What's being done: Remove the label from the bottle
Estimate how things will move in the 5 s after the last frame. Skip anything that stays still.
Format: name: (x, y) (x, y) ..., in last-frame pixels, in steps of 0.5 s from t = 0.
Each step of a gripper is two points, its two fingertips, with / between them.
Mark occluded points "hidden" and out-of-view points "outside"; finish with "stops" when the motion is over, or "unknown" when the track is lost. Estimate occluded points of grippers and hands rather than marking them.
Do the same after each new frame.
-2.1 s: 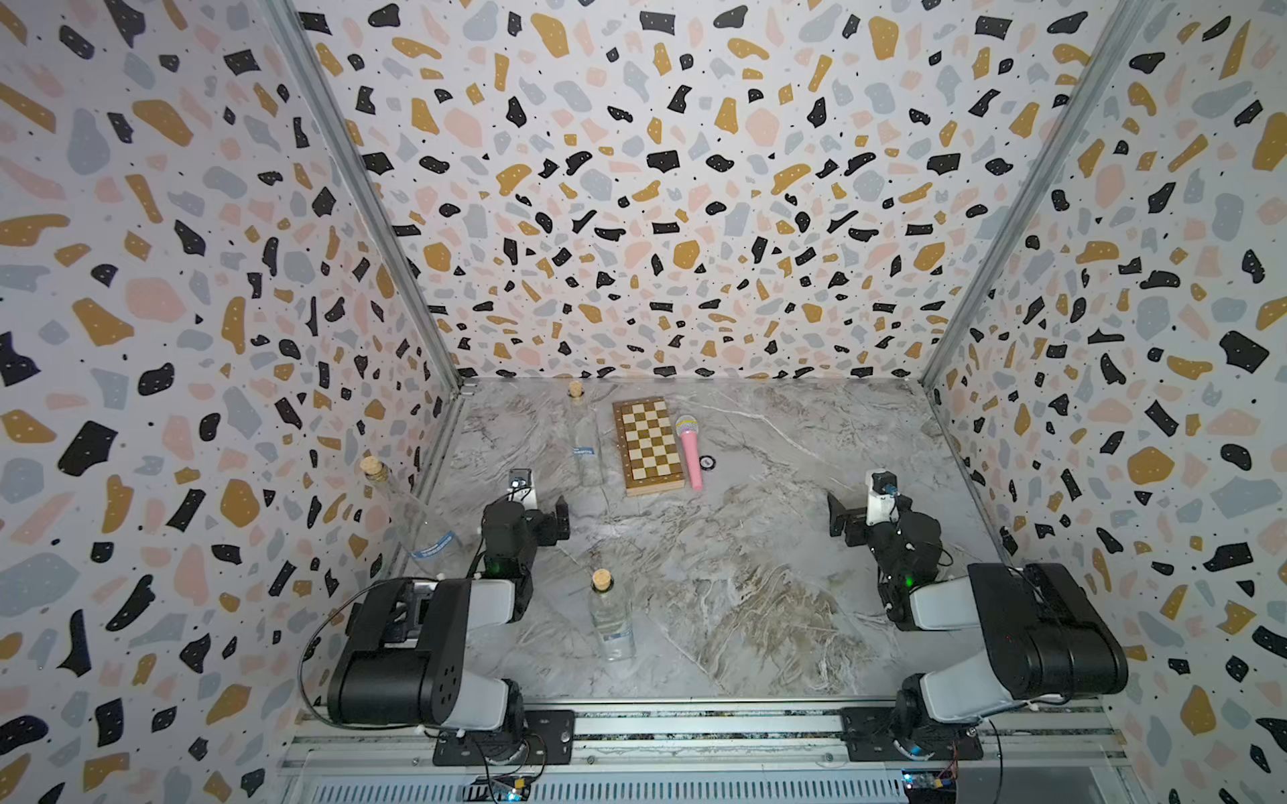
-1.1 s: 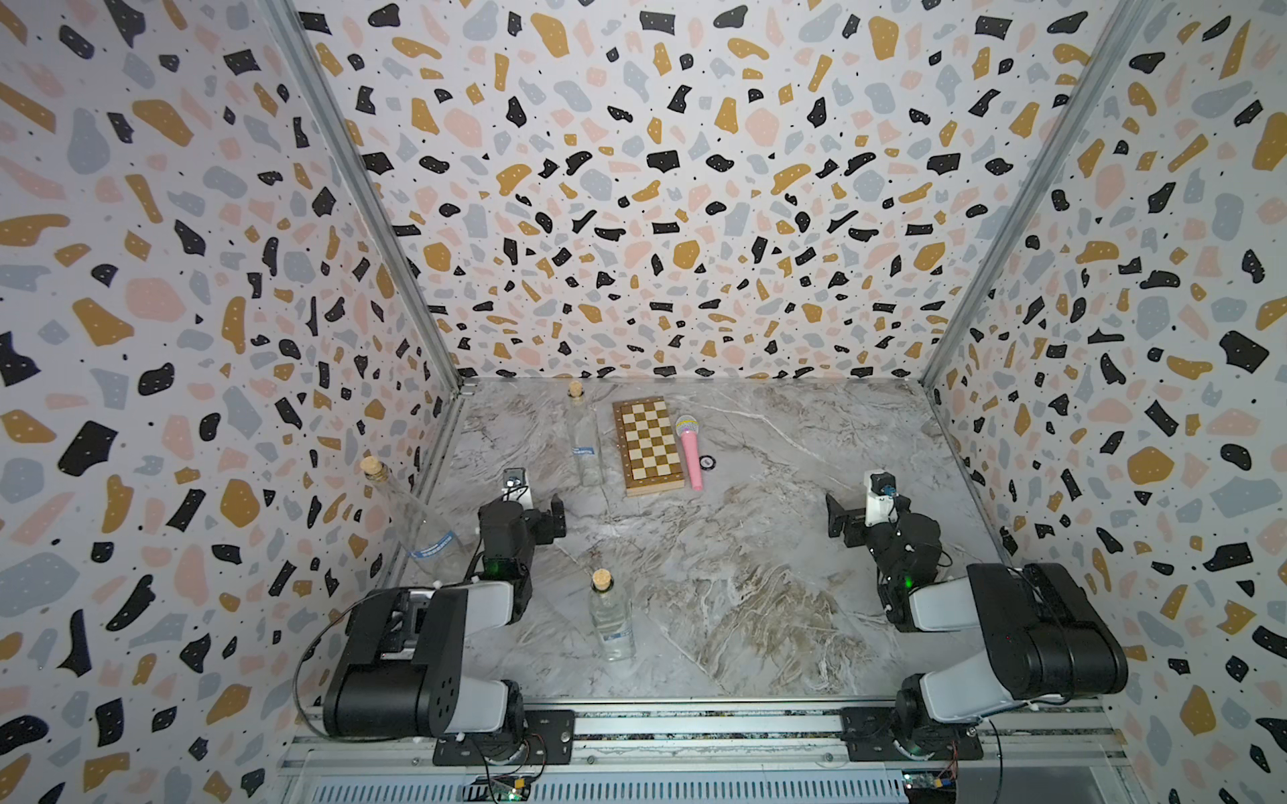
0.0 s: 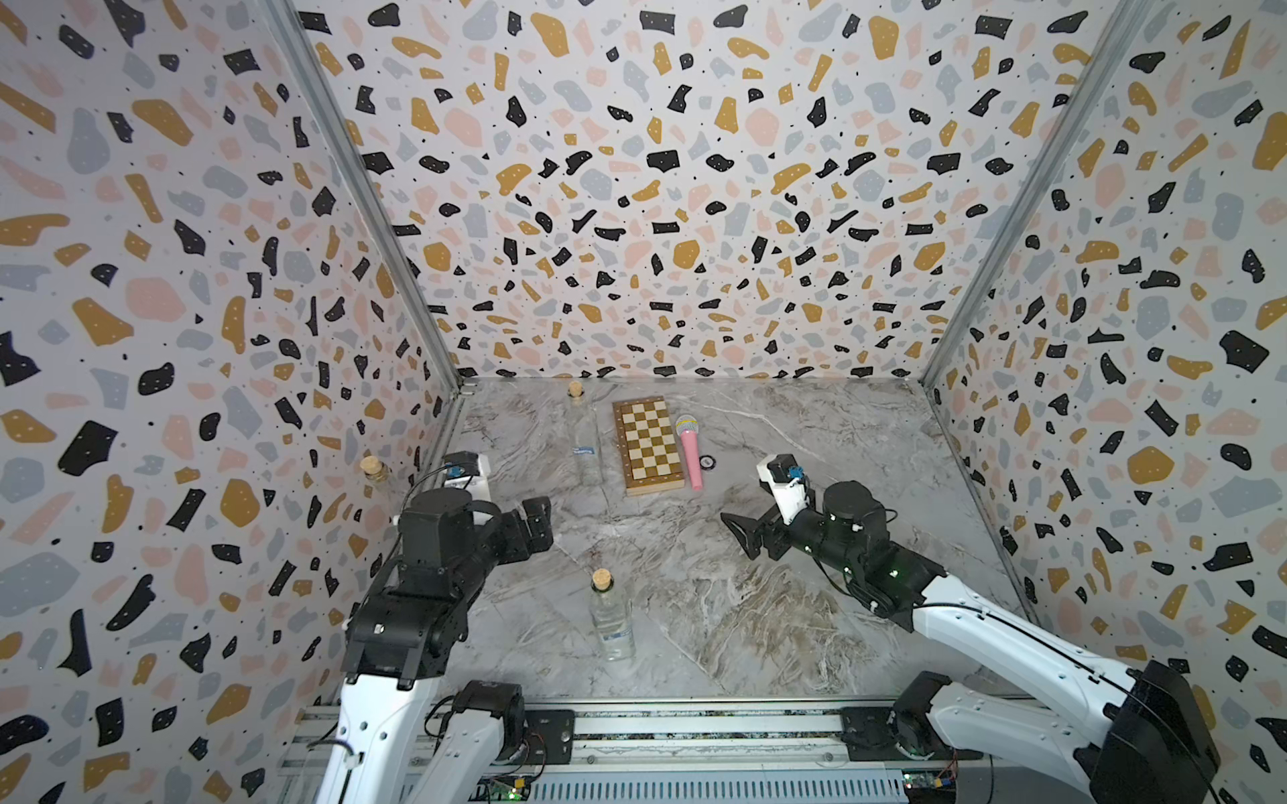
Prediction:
square glass bottle with cork: (611, 621) (611, 621) (611, 621) (611, 621) (611, 621) (622, 610) (673, 555) (708, 534) (714, 526) (709, 525) (703, 525)
small blue label: (613, 635) (613, 635) (613, 635) (613, 635) (613, 636) (620, 624) (664, 567) (703, 546) (707, 536) (699, 534) (695, 535)
robot's left gripper: (489, 512)/(549, 502) (538, 528)/(591, 548) (524, 510)/(580, 515) (532, 500)/(585, 496) (532, 510)/(585, 503) (532, 510)/(585, 503) (577, 494)/(626, 493) (622, 491)/(671, 499) stops
robot's right gripper: (723, 515)/(759, 484) (692, 595)/(705, 535) (639, 636)/(631, 566) (608, 620)/(603, 559) (595, 614)/(590, 574) (593, 605)/(590, 584) (667, 513)/(673, 495) (701, 496)/(711, 482) (702, 490)/(713, 477) (698, 489)/(708, 476) (691, 494)/(700, 481)

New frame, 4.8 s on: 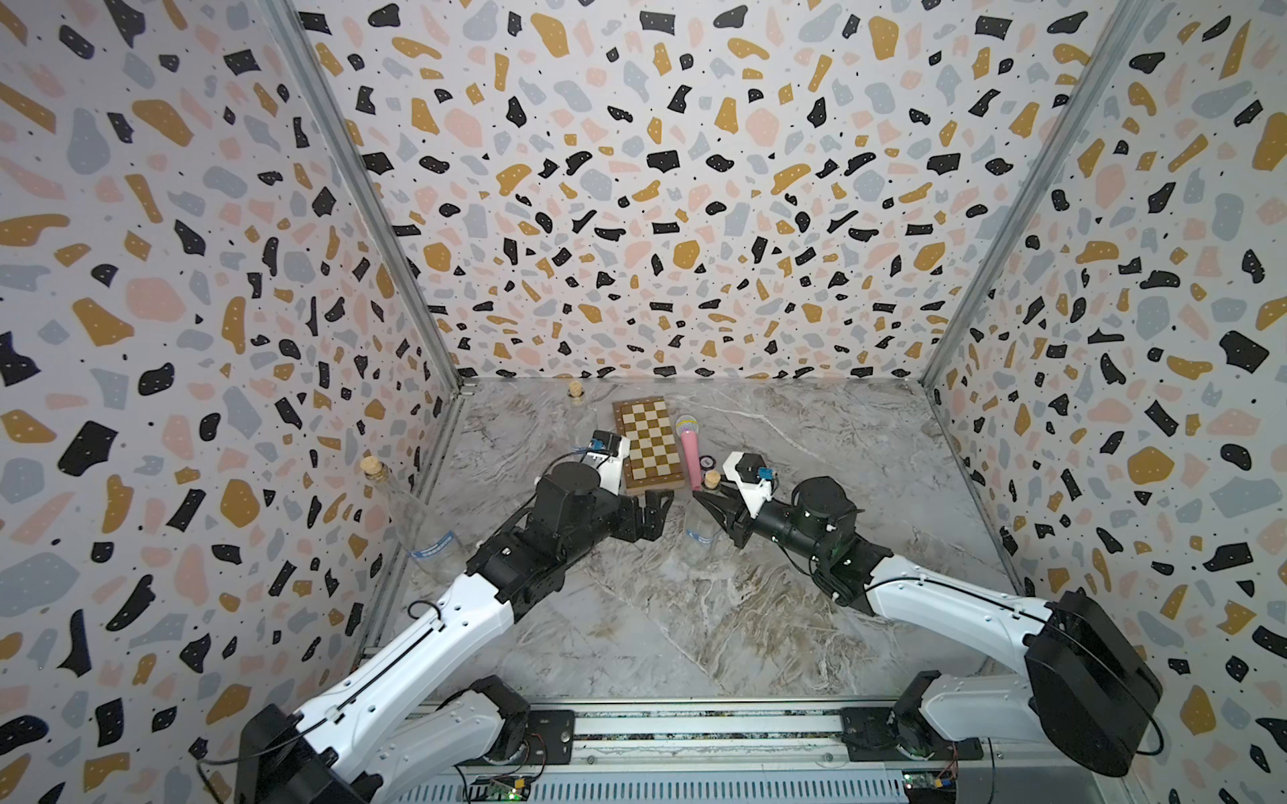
square glass bottle with cork: (706, 525) (698, 525) (696, 527) (696, 527) (696, 527) (696, 527) (696, 527) (694, 525) (676, 530) (669, 534) (668, 536)
robot's left gripper: (621, 483)/(672, 495) (622, 482)/(672, 494) (635, 487)/(681, 511) (664, 489)/(706, 519) (673, 469)/(715, 497) (681, 471)/(716, 494) (689, 472)/(718, 492) (695, 476)/(707, 484) (659, 477)/(672, 485) (647, 483)/(661, 490) (649, 488)/(663, 495)
robot's right gripper: (694, 492)/(704, 478) (686, 499)/(702, 474) (713, 510)/(743, 467) (740, 539)/(773, 496) (735, 542)/(769, 498) (735, 542)/(768, 500) (735, 544)/(767, 502) (734, 550)/(766, 505) (718, 549)/(741, 501) (705, 560)/(704, 513) (690, 554)/(685, 523)

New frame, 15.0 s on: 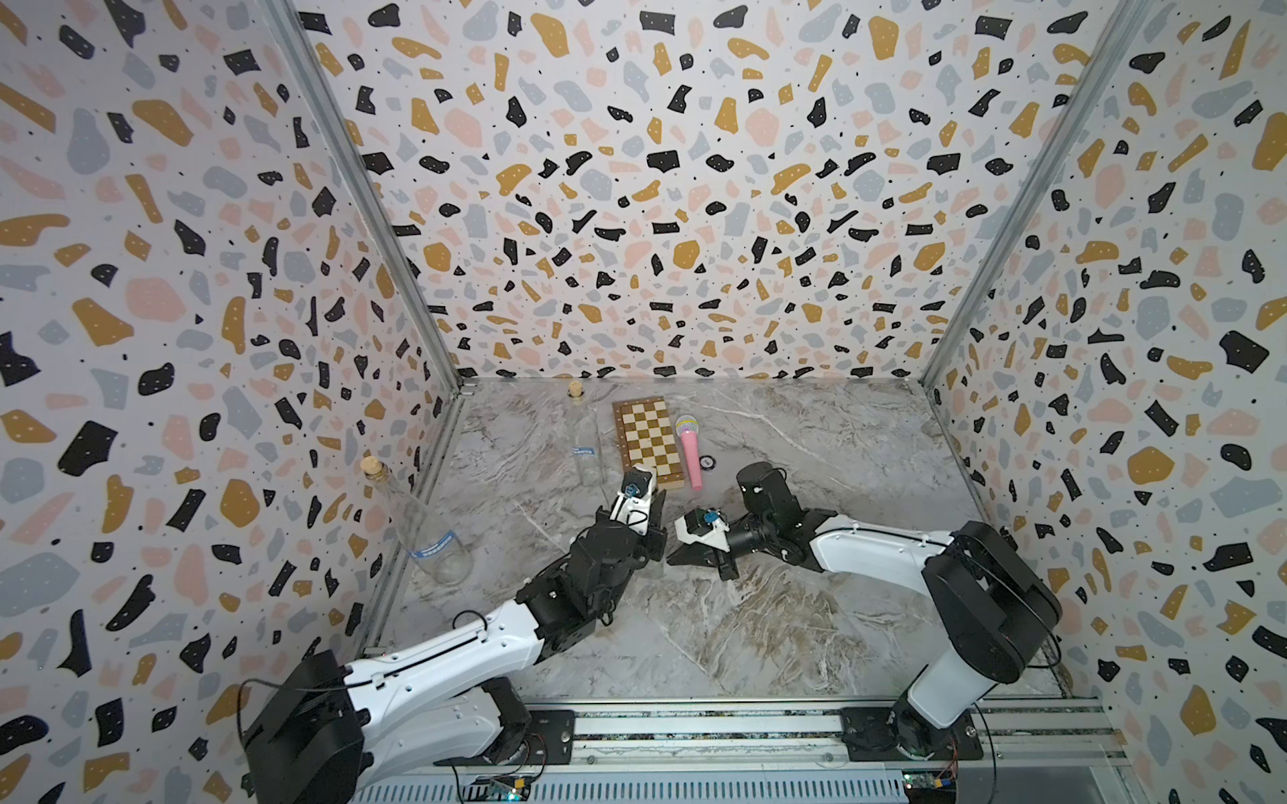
square glass bottle with cork: (650, 543) (650, 543) (650, 543) (650, 543) (650, 543) (650, 543) (650, 543) (650, 543) (650, 543) (651, 537) (668, 522)
small blue label: hidden hidden hidden hidden (656, 569) (654, 570) (652, 572) (651, 574) (651, 575) (657, 599) (667, 603)
robot's left gripper: (646, 486)/(662, 492) (646, 487)/(662, 492) (647, 487)/(662, 492) (646, 487)/(662, 492) (646, 487)/(662, 492) (647, 487)/(663, 492) (647, 487)/(663, 492) (647, 487)/(663, 492) (647, 487)/(662, 492) (650, 475)/(666, 480) (670, 454)/(686, 458)
robot's right gripper: (668, 563)/(667, 563) (667, 565)/(666, 565) (666, 567)/(666, 566) (665, 569)/(665, 568) (664, 571)/(664, 571) (664, 574)/(664, 573) (664, 577)/(664, 577) (663, 579)/(663, 578) (666, 576)/(665, 576) (681, 601)/(681, 600) (689, 605)/(689, 604)

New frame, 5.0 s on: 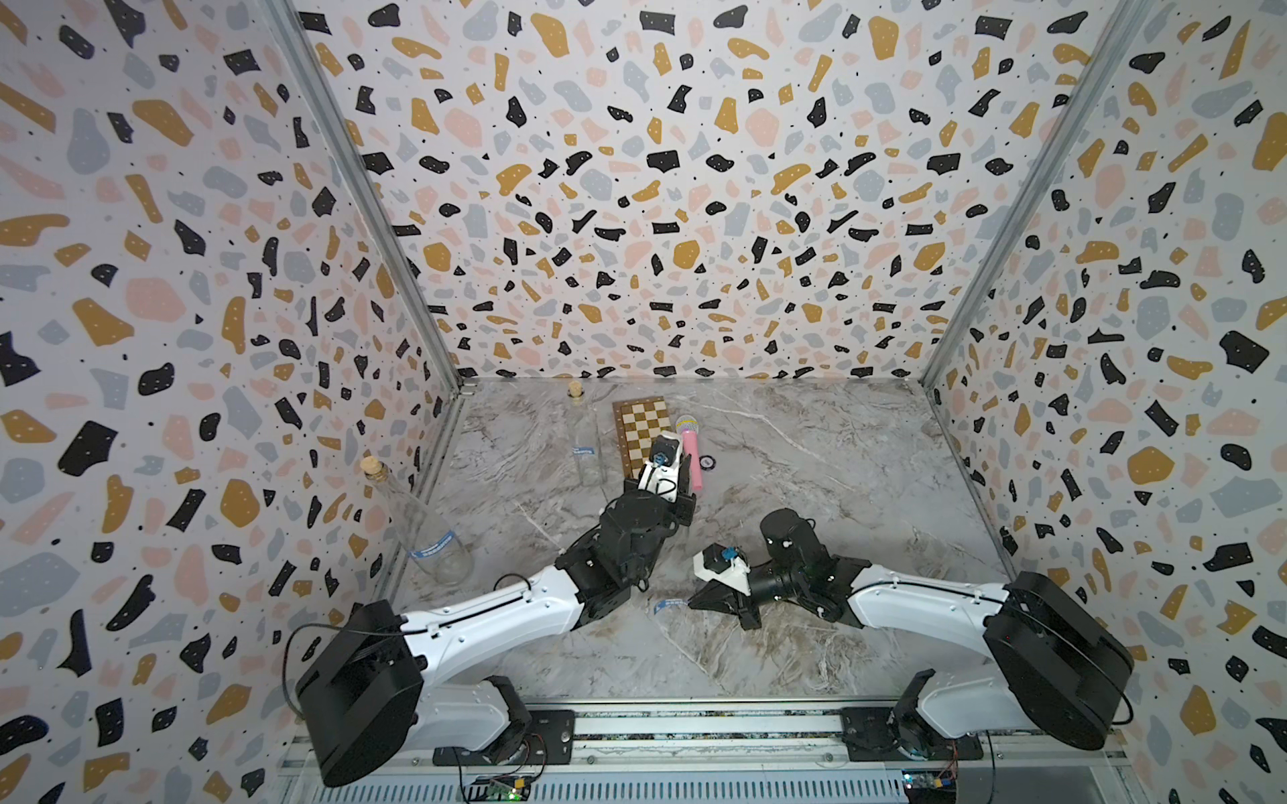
square glass bottle with cork: (670, 521) hidden hidden hidden hidden hidden hidden hidden hidden hidden (748, 458)
small blue label: (668, 603) (681, 598) (687, 597) stops
robot's left gripper: (672, 451)/(688, 456) (698, 423)/(714, 427) (720, 425)/(736, 429) (725, 432)/(741, 436) (729, 423)/(744, 425) (736, 410)/(751, 411) (740, 414)/(755, 416) (740, 413)/(755, 414) (738, 408)/(760, 409) (726, 404)/(763, 406) (673, 431)/(727, 439)

